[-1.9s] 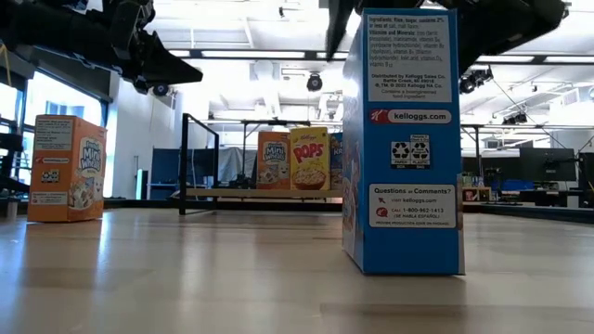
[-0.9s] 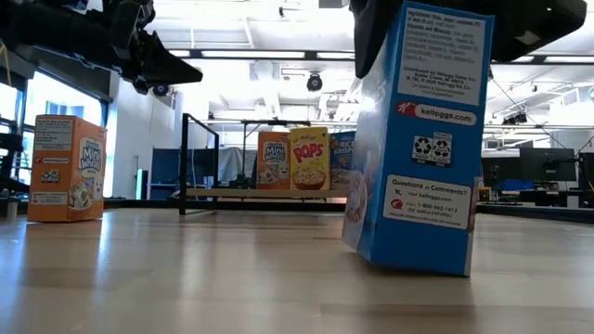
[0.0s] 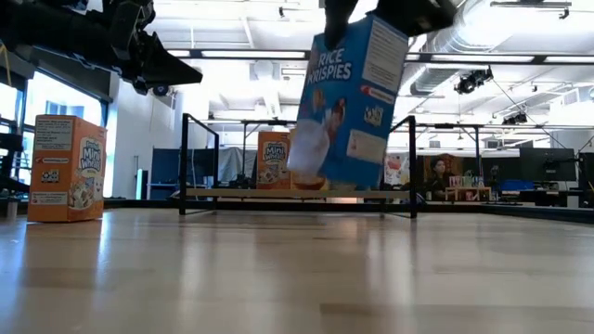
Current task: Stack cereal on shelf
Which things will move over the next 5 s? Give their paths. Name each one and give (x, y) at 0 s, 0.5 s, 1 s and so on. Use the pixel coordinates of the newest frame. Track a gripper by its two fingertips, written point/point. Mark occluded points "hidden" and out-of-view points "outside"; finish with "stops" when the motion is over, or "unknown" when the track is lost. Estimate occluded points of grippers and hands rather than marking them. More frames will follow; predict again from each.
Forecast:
blue Rice Krispies box: (347, 105) (337, 88) (355, 133) (354, 156) (344, 158) stops
robot's left gripper: (202, 78)/(202, 77) (203, 77)/(203, 76) (203, 77)/(203, 76) (203, 77)/(203, 76) (203, 77)/(203, 77) (203, 77)/(203, 76) (203, 77)/(203, 76) (203, 77)/(203, 76) (202, 76)/(202, 76) (203, 70)/(203, 70) (209, 34)/(209, 34)
robot's right gripper: (334, 50)/(361, 69) (332, 52)/(341, 61) (354, 107)/(356, 109) (352, 133)/(356, 133) (343, 132)/(348, 132) (343, 131)/(349, 129) (342, 131)/(349, 129) (331, 96)/(339, 95) (330, 119)/(330, 119) (300, 113)/(300, 113) (319, 127)/(319, 127)

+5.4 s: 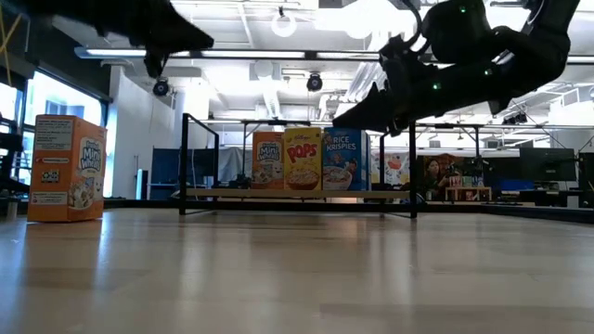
orange Mini Wheats box: (67, 169) (67, 169) (67, 169) (67, 169) (69, 169) (71, 168) (118, 157) (194, 140) (245, 134) (257, 145) (264, 153)
robot's left gripper: (213, 44)/(213, 44) (158, 55)/(159, 39) (62, 57)/(92, 48) (63, 109)/(99, 103) (57, 129)/(94, 126) (66, 137)/(93, 134) (107, 120)/(117, 112) (205, 83)/(205, 77) (252, 115)/(251, 116) (257, 124)/(256, 124) (262, 124)/(262, 126)

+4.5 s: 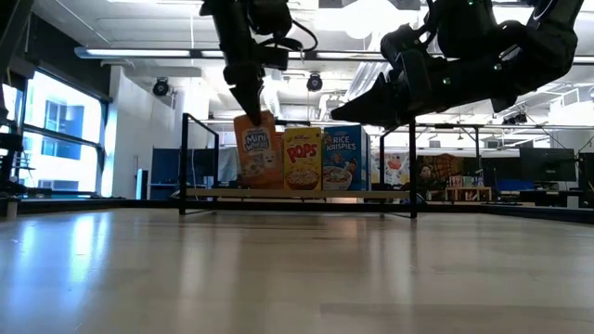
orange Mini Wheats box: (257, 145) (264, 153) (268, 158) stops
robot's left gripper: (257, 124)/(256, 124) (262, 124)/(262, 126) (257, 123)/(255, 127) (269, 115)/(269, 115) (267, 154)/(267, 154) (266, 154)/(266, 154) (261, 154)/(261, 154) (272, 153)/(272, 153) (284, 119)/(284, 119) (268, 70)/(268, 70) (241, 74)/(241, 74)
robot's right gripper: (331, 113)/(331, 113) (331, 113)/(331, 113) (331, 113)/(331, 113) (332, 114)/(332, 114) (332, 114)/(332, 114) (332, 114)/(332, 114) (332, 114)/(332, 114) (332, 117)/(332, 117) (334, 98)/(334, 98) (338, 101)/(338, 101) (334, 154)/(334, 154)

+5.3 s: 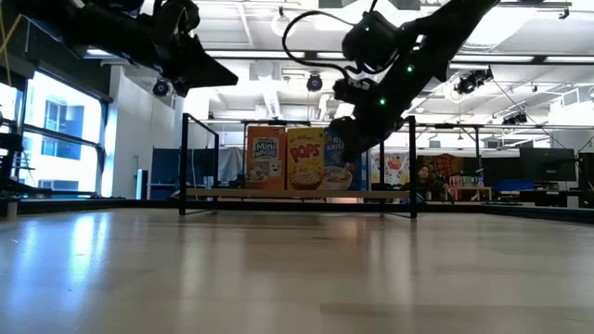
blue Rice Krispies box: (344, 158) (351, 159) (351, 159) (353, 159) (356, 160) (359, 160) stops
orange Mini Wheats box: (265, 158) (269, 158) (269, 158) (269, 158) (270, 158) (274, 158) stops
yellow Pops box: (305, 159) (310, 159) (310, 159) (310, 159) (311, 159) (314, 159) stops
black-framed wooden shelf: (298, 178) (303, 178) (303, 178) (303, 178) (304, 178) (307, 178) stops
robot's left gripper: (238, 81)/(238, 81) (238, 81)/(238, 81) (237, 82)/(237, 82) (237, 83)/(237, 83) (236, 87)/(236, 87) (236, 87)/(236, 87) (236, 86)/(236, 86) (237, 80)/(237, 80) (231, 72)/(231, 72) (204, 82)/(204, 82) (184, 85)/(184, 85)
robot's right gripper: (341, 160)/(341, 160) (351, 163)/(351, 163) (332, 152)/(332, 152) (342, 154)/(342, 154) (348, 158)/(348, 158) (358, 157)/(358, 157) (361, 158)/(361, 158) (353, 115)/(353, 115) (403, 74)/(403, 74) (441, 76)/(441, 76) (448, 92)/(448, 92)

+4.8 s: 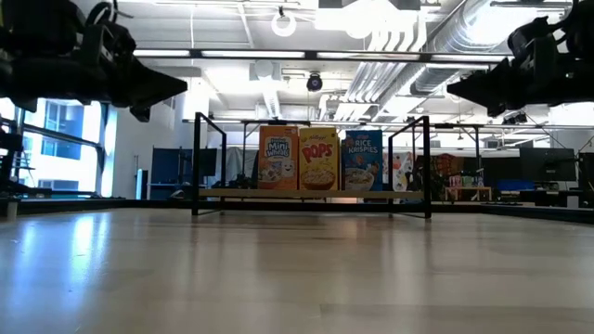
robot's left gripper: (188, 85)/(188, 85) (176, 92)/(176, 92) (163, 94)/(163, 94) (165, 103)/(165, 102) stops
robot's right gripper: (446, 88)/(446, 88) (448, 102)/(448, 102) stops

